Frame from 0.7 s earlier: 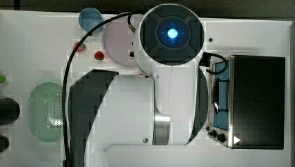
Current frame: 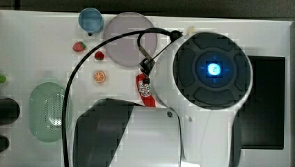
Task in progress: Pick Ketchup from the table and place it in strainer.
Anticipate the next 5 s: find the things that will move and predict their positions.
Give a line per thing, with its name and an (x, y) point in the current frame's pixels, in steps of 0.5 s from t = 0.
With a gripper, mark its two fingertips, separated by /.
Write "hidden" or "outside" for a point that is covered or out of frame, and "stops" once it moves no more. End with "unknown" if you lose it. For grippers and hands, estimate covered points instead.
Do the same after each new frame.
red ketchup bottle: (146, 91) (146, 91) (146, 91) hidden hidden (147, 91) (147, 89) hidden (106, 86) (64, 98) (50, 103)
gripper: (174, 99)/(150, 73) (171, 83)/(145, 76) (161, 84)/(139, 87) (160, 84)/(140, 89) (156, 92)/(137, 97) (151, 98)/(138, 102) (152, 96)/(139, 100) (155, 93)/(138, 97) (106, 93)/(87, 96) (60, 109)/(42, 110) (53, 116)/(34, 113)

